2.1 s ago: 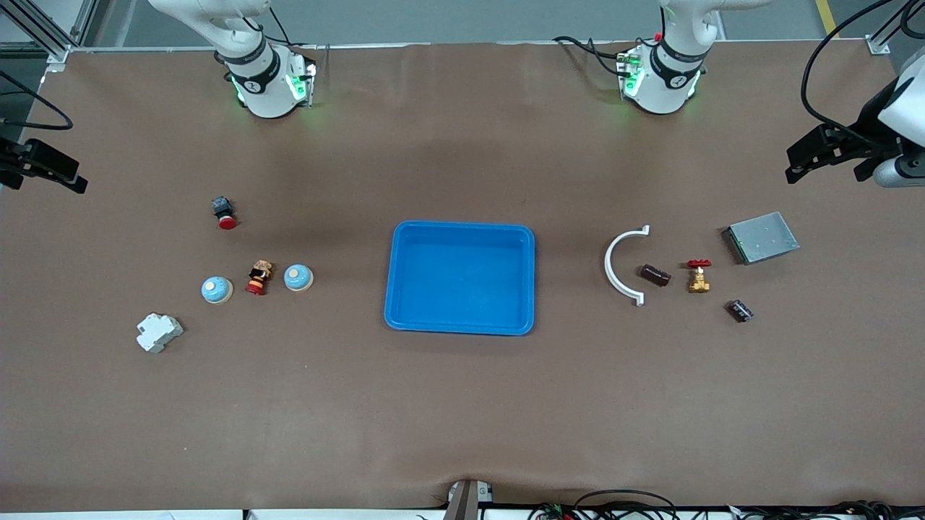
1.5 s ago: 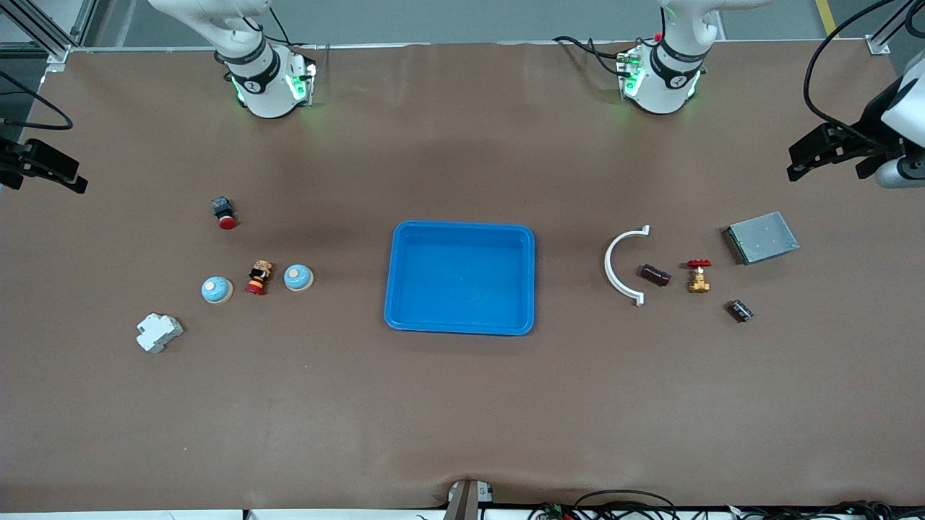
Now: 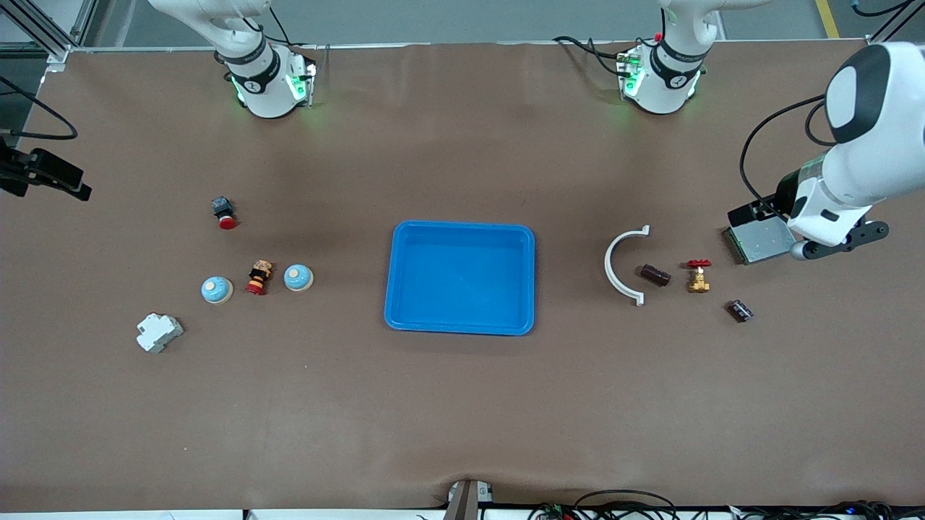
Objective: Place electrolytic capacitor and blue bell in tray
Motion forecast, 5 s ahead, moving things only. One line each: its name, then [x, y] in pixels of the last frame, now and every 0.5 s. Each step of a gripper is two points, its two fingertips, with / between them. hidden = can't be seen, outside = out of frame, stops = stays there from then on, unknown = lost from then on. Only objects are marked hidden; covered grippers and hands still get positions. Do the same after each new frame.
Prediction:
dark brown capacitor: [655, 274] [655, 274] [655, 274] [655, 274] [655, 274] [655, 274] [655, 274] [655, 274] [656, 275] [651, 274] [620, 268]
robot's left gripper: [733, 221]/[778, 207] [719, 237]/[758, 221] [684, 256]/[714, 231] [663, 278]/[681, 252] [652, 285]/[666, 259] [650, 285]/[663, 261] [649, 287]/[660, 264] [650, 284]/[658, 268] [654, 285]/[659, 275] [654, 281]/[660, 271] [615, 273]/[621, 262]
robot's right gripper: [28, 192]/[87, 195] [73, 232]/[125, 236] [103, 264]/[147, 268] [136, 274]/[177, 276] [166, 279]/[205, 279] [181, 285]/[219, 285] [188, 284]/[225, 284] [194, 287]/[230, 287] [199, 286]/[234, 286] [205, 287]/[230, 287] [202, 282]/[227, 281]

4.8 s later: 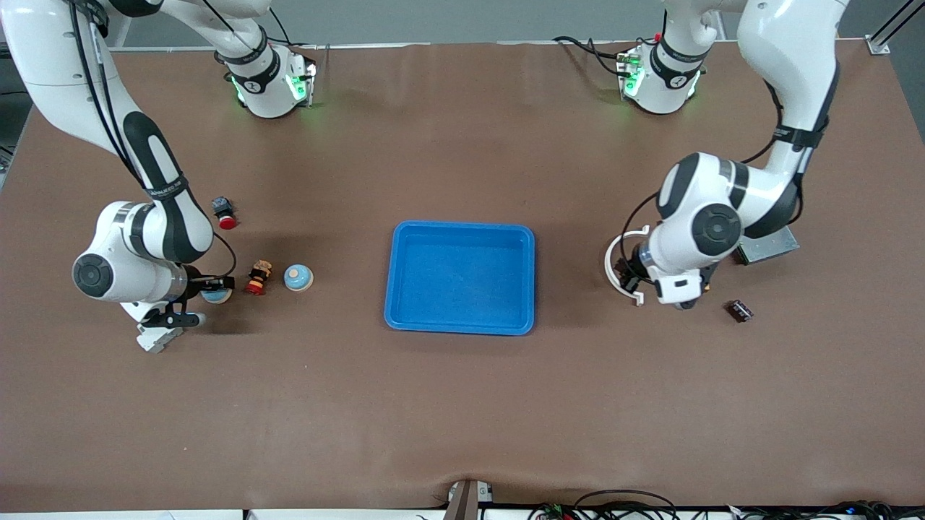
blue bell: [217, 290] [214, 278] [293, 257] [354, 249] [397, 250] [418, 254] [425, 257] stops
dark brown capacitor: [629, 270] [601, 264] [562, 265] hidden [504, 273] stops
robot's left gripper: [625, 275]/[631, 265] [597, 269]/[603, 258] [557, 267]/[563, 256] [522, 271]/[526, 260] [504, 276]/[508, 265] [502, 294]/[512, 263] [585, 309]/[599, 269] [667, 324]/[685, 286] [736, 319]/[760, 285] [750, 320]/[773, 288] [735, 319]/[756, 289]
robot's right gripper: [205, 286]/[230, 285] [202, 272]/[229, 273] [278, 250]/[305, 257] [345, 236]/[370, 246] [389, 239]/[413, 249] [411, 243]/[435, 253] [415, 245]/[438, 255] [416, 246]/[440, 255] [411, 243]/[444, 257] [391, 245]/[428, 256] [327, 258]/[370, 257]

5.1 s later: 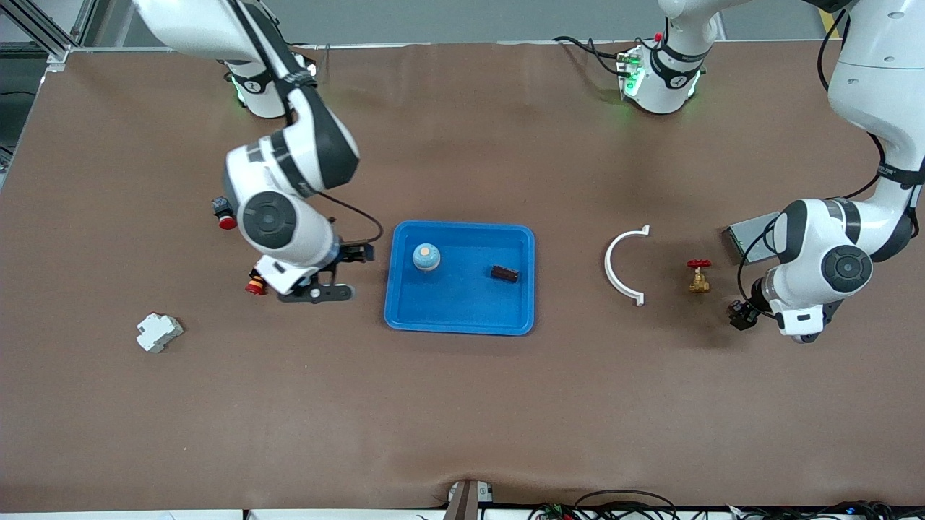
blue bell: hidden [298, 277] [298, 277] [298, 277] [298, 277] [298, 277] [298, 277] [298, 277] [307, 276] [323, 275] [343, 277]
black electrolytic capacitor: [740, 311] [740, 311] [740, 311] [706, 314] [661, 318] [616, 322] [569, 317] [531, 317] [510, 317] [503, 317] [501, 317]
robot's left gripper: [735, 318]/[755, 289] [733, 313]/[746, 295] [733, 312]/[740, 301] [712, 320]/[719, 309] [672, 326]/[677, 312] [604, 327]/[609, 313] [559, 322]/[565, 308] [521, 317]/[527, 304] [501, 314]/[507, 302] [494, 315]/[502, 296] [522, 335]/[539, 298]
robot's right gripper: [318, 259]/[361, 258] [253, 280]/[296, 270] [259, 286]/[298, 275] [264, 285]/[302, 275] [272, 283]/[309, 273] [277, 281]/[312, 270] [278, 281]/[312, 270] [284, 280]/[308, 273] [283, 278]/[308, 271] [300, 274]/[326, 271] [337, 266]/[364, 269]

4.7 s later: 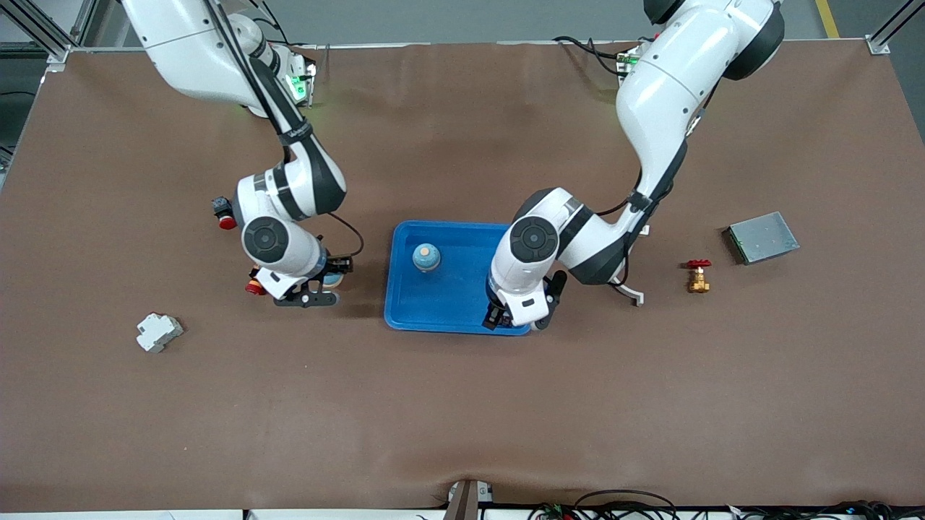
blue bell: [330, 274] [352, 278] [376, 285] [400, 294] [416, 293] stops
robot's left gripper: [490, 320]/[502, 292] [555, 333]/[577, 296] [638, 309]/[676, 277] [754, 260]/[806, 237] [789, 244]/[844, 227] [793, 240]/[850, 225] [774, 226]/[834, 217] [781, 199]/[845, 196] stops
robot's right gripper: [317, 270]/[343, 270] [345, 267]/[371, 271] [372, 276]/[396, 284] [390, 286]/[415, 295] [411, 283]/[435, 291] [410, 283]/[433, 292] [405, 282]/[439, 294] [388, 262]/[426, 275] [302, 187]/[350, 195] [157, 140]/[207, 139] [73, 151]/[123, 149]

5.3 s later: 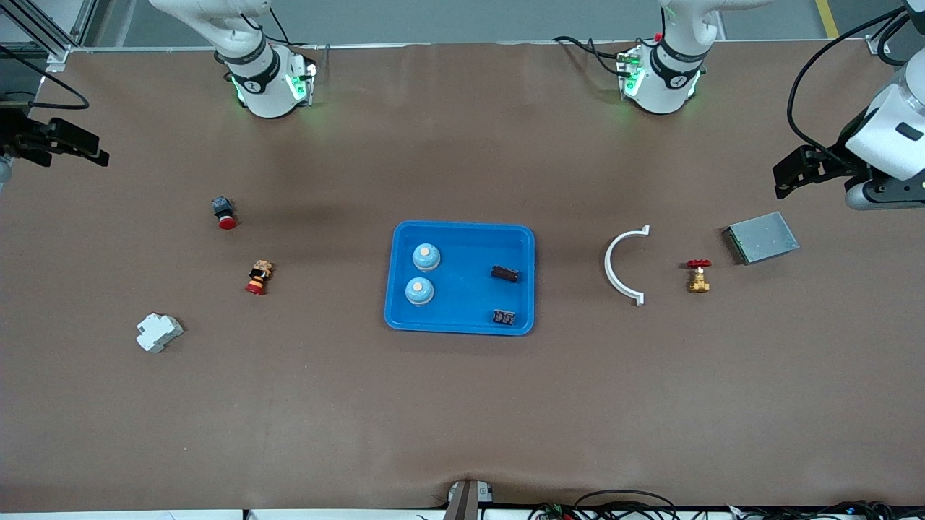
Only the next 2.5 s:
robot's right gripper: [54, 162]/[107, 161] [63, 164]/[118, 162] [30, 187]/[91, 187] [20, 186]/[79, 191] stops

